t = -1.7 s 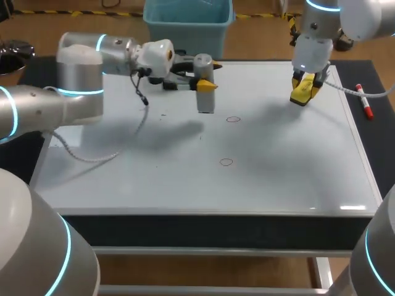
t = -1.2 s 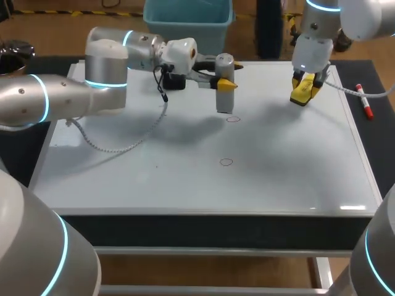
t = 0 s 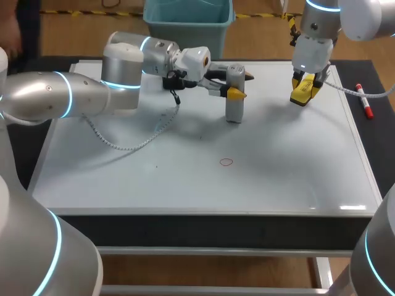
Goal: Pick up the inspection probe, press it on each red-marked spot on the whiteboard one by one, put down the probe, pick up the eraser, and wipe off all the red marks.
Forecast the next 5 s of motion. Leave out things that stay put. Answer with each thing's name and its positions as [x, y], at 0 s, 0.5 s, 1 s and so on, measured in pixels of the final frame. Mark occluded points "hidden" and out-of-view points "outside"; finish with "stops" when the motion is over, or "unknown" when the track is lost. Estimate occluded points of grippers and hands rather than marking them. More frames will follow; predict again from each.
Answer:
grey cylindrical inspection probe: [235, 93] [235, 92] [231, 89] [206, 75] [165, 73] [135, 81] [123, 83] [120, 83] stops
yellow whiteboard eraser: [304, 89] [304, 89] [304, 89] [304, 89] [304, 89] [304, 89] [304, 89] [286, 93] [257, 100] [227, 107] [222, 112]
robot's left gripper: [246, 84] [246, 84] [246, 78] [216, 63] [174, 63] [142, 69] [132, 70] [128, 69] stops
robot's right gripper: [306, 91] [306, 91] [306, 91] [306, 91] [306, 91] [306, 91] [306, 91] [303, 91] [249, 94] [217, 104] [224, 112]

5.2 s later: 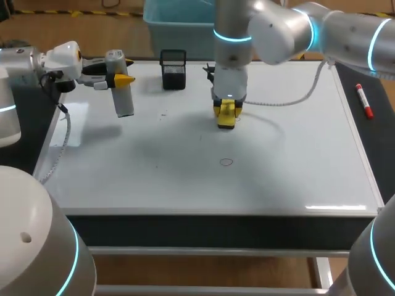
grey cylindrical inspection probe: [120, 83] [120, 83] [120, 83] [120, 83] [124, 84] [136, 88] [176, 104] [215, 119] [231, 128] [230, 132] [228, 136]
yellow whiteboard eraser: [227, 113] [245, 107] [263, 100] [281, 93] [285, 90] [288, 87] stops
robot's left gripper: [128, 69] [128, 69] [128, 69] [128, 69] [128, 69] [147, 73] [202, 91] [241, 110] [244, 122] [240, 127] [242, 128]
robot's right gripper: [228, 114] [245, 117] [257, 114] [282, 94] [289, 89] stops

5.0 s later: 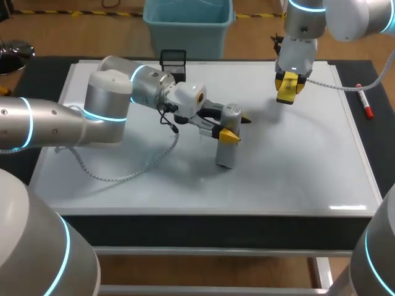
grey cylindrical inspection probe: [228, 136] [228, 136] [193, 110] [150, 97] [126, 95] [122, 94] stops
yellow whiteboard eraser: [288, 87] [288, 87] [288, 87] [288, 87] [288, 87] [288, 87] [260, 113] [235, 131] [218, 148] [215, 158] [218, 163]
robot's left gripper: [242, 128] [241, 127] [207, 101] [160, 84] [132, 82] stops
robot's right gripper: [289, 89] [289, 89] [289, 89] [289, 89] [289, 89] [289, 89] [261, 113] [236, 137] [215, 149] [217, 159] [220, 162]

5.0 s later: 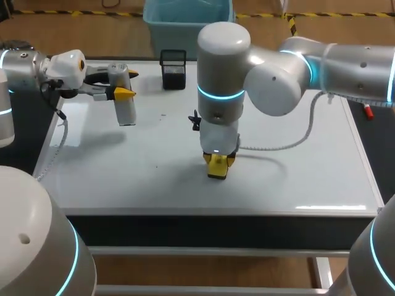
yellow whiteboard eraser: [218, 163] [237, 165] [251, 160] [256, 134] [256, 118] [257, 101] [256, 87] [251, 85] [246, 83] stops
robot's right gripper: [220, 162] [236, 165] [252, 163] [259, 135] [260, 135] [262, 104] [254, 84] [248, 81] [247, 84] [247, 85] [252, 69]

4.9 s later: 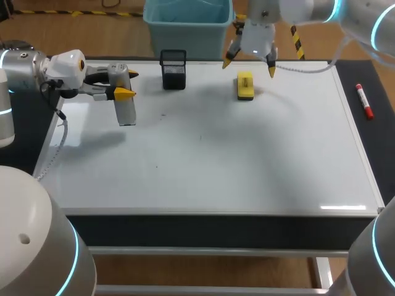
grey cylindrical inspection probe: [122, 94] [122, 94] [122, 94] [131, 76] [141, 57] [152, 41] [165, 30] [172, 29] [174, 35] [173, 44] [173, 50]
robot's left gripper: [131, 82] [131, 82] [131, 82] [131, 81] [141, 52] [165, 17] [176, 8] [184, 14] [183, 21] [181, 31] [181, 37]
robot's right gripper: [249, 72] [261, 58] [266, 33] stops

